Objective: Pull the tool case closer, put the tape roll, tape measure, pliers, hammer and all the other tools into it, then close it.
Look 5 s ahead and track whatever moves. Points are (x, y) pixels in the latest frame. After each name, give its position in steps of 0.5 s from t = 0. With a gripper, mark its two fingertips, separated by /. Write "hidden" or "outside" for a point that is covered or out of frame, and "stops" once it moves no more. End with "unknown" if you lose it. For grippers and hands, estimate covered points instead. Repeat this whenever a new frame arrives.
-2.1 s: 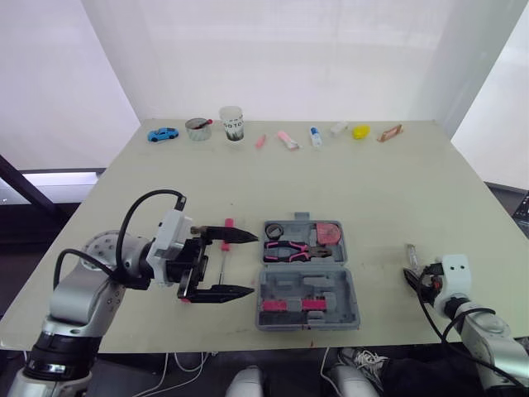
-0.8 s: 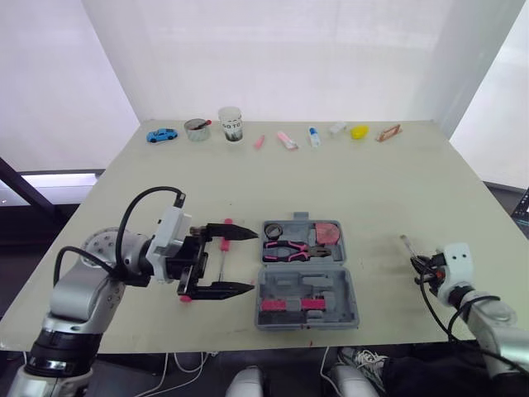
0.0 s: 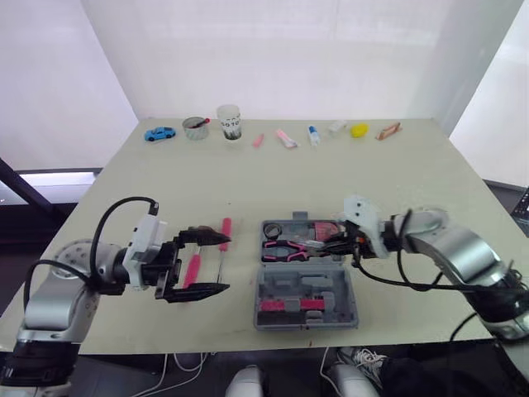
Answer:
clear voltage tester screwdriver: (316, 245) (298, 264) (293, 275) stops
left gripper: (231, 240)/(230, 286) (217, 245)/(216, 291) (209, 251)/(208, 295) (210, 248)/(209, 292) (210, 247)/(209, 291) (210, 247)/(209, 291) (210, 247)/(209, 290) (209, 247)/(208, 290) (208, 247)/(207, 290) (209, 247)/(209, 290) (200, 246)/(206, 284)
right gripper: (318, 249)/(321, 243) (300, 267)/(302, 262) (293, 277)/(295, 272) (292, 276)/(293, 271) (291, 275)/(293, 270) (292, 275)/(294, 270) (293, 275)/(295, 270) (292, 275)/(294, 270) (291, 275)/(293, 270) (292, 272)/(294, 267) (314, 258)/(317, 255)

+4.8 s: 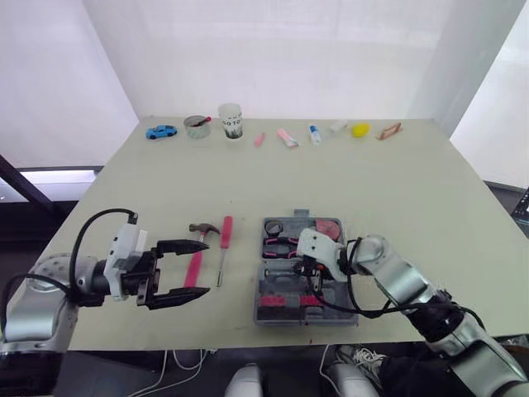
pink-handled hammer: (198, 259) (198, 259) (198, 259) (198, 259) (198, 259) (198, 259) (198, 259) (198, 258) (204, 256) (207, 251) (186, 259)
left gripper: (210, 247)/(210, 289) (185, 243)/(199, 275) (132, 265)/(160, 280) (106, 309)/(139, 313) (124, 260)/(158, 260) (158, 245)/(189, 245) (187, 234)/(214, 233) (198, 234)/(216, 233) (206, 231)/(212, 229) (207, 228)/(212, 227) (193, 233)/(198, 234)
right gripper: (293, 270)/(295, 265) (346, 241)/(349, 238) (411, 271)/(433, 259) (465, 304)/(500, 299) (422, 283)/(447, 265) (380, 268)/(398, 238) (346, 255)/(358, 216) (345, 253)/(357, 215) (345, 252)/(355, 213) (344, 259)/(352, 217) (345, 264)/(353, 222)

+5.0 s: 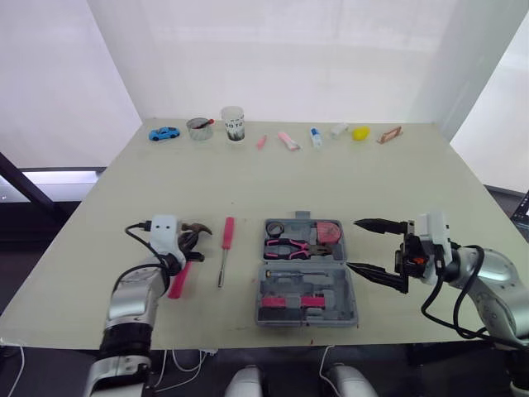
pink-handled hammer: (186, 259) (199, 241) (251, 227) (289, 235) (301, 263) (311, 284) stops
left gripper: (193, 233)/(198, 234) (219, 215)/(224, 217) (278, 207)/(282, 211) (318, 225)/(321, 229) (331, 259)/(333, 263) (342, 286)/(342, 290) (342, 286)/(343, 290) (344, 285)/(344, 289) (347, 282)/(346, 288) (338, 257)/(339, 269) (319, 253)/(322, 262)
right gripper: (345, 264)/(353, 222) (349, 267)/(357, 227) (361, 268)/(370, 230) (375, 271)/(386, 233) (390, 281)/(397, 242) (402, 290)/(407, 250) (401, 293)/(407, 253) (401, 295)/(408, 255) (402, 293)/(409, 253) (402, 291)/(408, 251) (399, 289)/(404, 249)

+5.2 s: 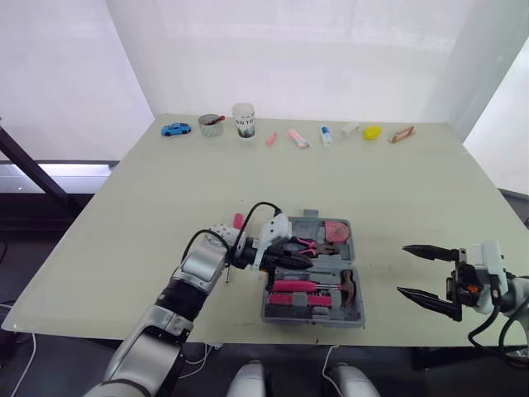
pink-handled screwdriver: (231, 246) (231, 246) (231, 246) (231, 246) (231, 246) (231, 246) (231, 246) (231, 246) (231, 246) (227, 252) (215, 267)
left gripper: (312, 261)/(313, 265) (310, 281)/(310, 285) (295, 259)/(296, 262) (269, 220)/(274, 222) (200, 250)/(221, 256) (147, 278)/(179, 283) (149, 268)/(181, 273) (185, 243)/(215, 247) (214, 237)/(244, 237) (217, 243)/(242, 242) (211, 256)/(226, 255)
right gripper: (397, 288)/(402, 247) (397, 289)/(402, 249) (396, 282)/(405, 246) (395, 270)/(411, 242) (417, 276)/(438, 255) (447, 289)/(474, 273) (445, 290)/(472, 272) (412, 280)/(432, 253) (384, 273)/(396, 237) (379, 275)/(388, 235) (379, 283)/(384, 240)

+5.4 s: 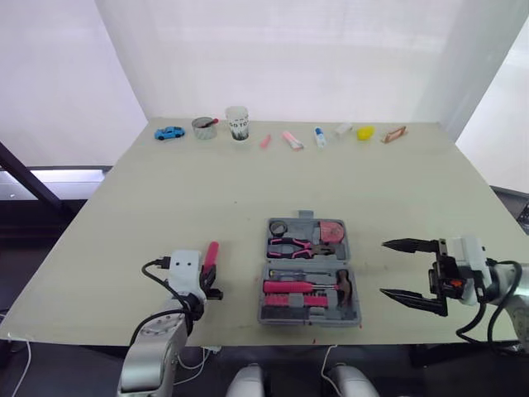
pink-handled screwdriver: (206, 279) (207, 283) (207, 283) (207, 283) (207, 283) (207, 283) (207, 283) (209, 282) (206, 277) (200, 266) (205, 256)
left gripper: (207, 266)/(214, 266) (199, 261)/(229, 263) (200, 233)/(231, 245) (219, 237)/(215, 272) (222, 246)/(201, 268) (222, 256)/(187, 256) (224, 263)/(193, 261) (223, 266)/(202, 263) (212, 262)/(204, 261) (201, 256)/(195, 257) (195, 251)/(193, 259)
right gripper: (379, 289)/(381, 244) (378, 288)/(380, 243) (377, 287)/(380, 243) (372, 286)/(376, 242) (371, 285)/(375, 242) (371, 284)/(375, 241) (371, 284)/(375, 241) (371, 283)/(375, 240) (370, 282)/(374, 238) stops

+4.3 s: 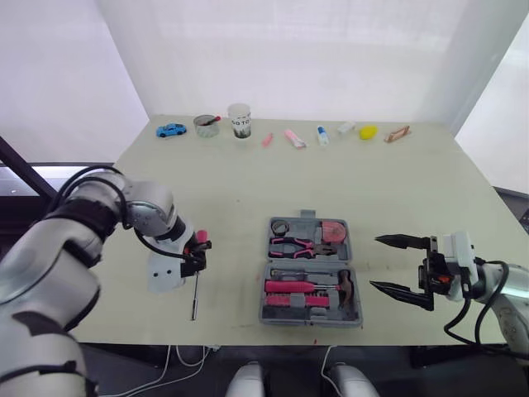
pink-handled screwdriver: (198, 270) (203, 260) (205, 253) (210, 255) (210, 258) (207, 260) (218, 265) (218, 265) (218, 265) (217, 265) (214, 260)
left gripper: (203, 257)/(195, 256) (197, 253)/(194, 258) (204, 249)/(206, 255) (211, 250)/(218, 253) (207, 252)/(216, 254) (204, 252)/(212, 254) (197, 254)/(224, 257) (207, 258)/(238, 261) (211, 256)/(234, 257) (216, 258)/(225, 260) (213, 252)/(223, 254)

